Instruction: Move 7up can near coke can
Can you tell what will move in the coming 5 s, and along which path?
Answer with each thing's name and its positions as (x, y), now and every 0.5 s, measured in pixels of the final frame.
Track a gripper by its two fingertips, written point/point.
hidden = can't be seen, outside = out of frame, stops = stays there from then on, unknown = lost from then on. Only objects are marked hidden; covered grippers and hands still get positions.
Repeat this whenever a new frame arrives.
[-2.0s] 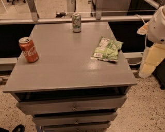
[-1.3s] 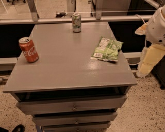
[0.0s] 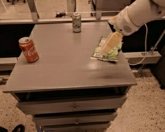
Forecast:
7up can: (77, 23) (77, 23) (77, 23) (77, 23) (77, 23) (77, 23) (77, 23) (76, 23) (73, 23) (73, 22) (72, 20)
robot gripper: (103, 53)/(109, 21) (96, 50)/(103, 19) (89, 49)/(99, 20) (81, 46)/(94, 21) (72, 39)/(87, 18) (67, 34)/(82, 16) (65, 30)/(78, 15) (64, 27)/(75, 15) (66, 24)/(72, 17) (68, 22)/(72, 18) (67, 21)/(71, 15)

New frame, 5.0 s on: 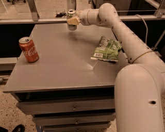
7up can: (72, 20) (67, 19) (64, 20) (59, 23) (51, 28) (45, 34) (45, 40) (45, 41) (46, 43) stops
robot gripper: (67, 21)/(71, 15) (62, 20)/(66, 14) (59, 22)/(63, 15) (55, 25)/(58, 18) (46, 30)/(51, 22) (41, 36)/(45, 28) (40, 42)/(45, 33) (41, 44)/(45, 34) (41, 46)/(45, 36) (42, 49)/(47, 35) (44, 52)/(49, 32)

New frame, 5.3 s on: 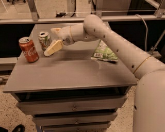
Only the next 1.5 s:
robot gripper: (45, 54)/(51, 30) (53, 47)/(62, 23) (61, 40)/(73, 16) (67, 36)/(81, 11)

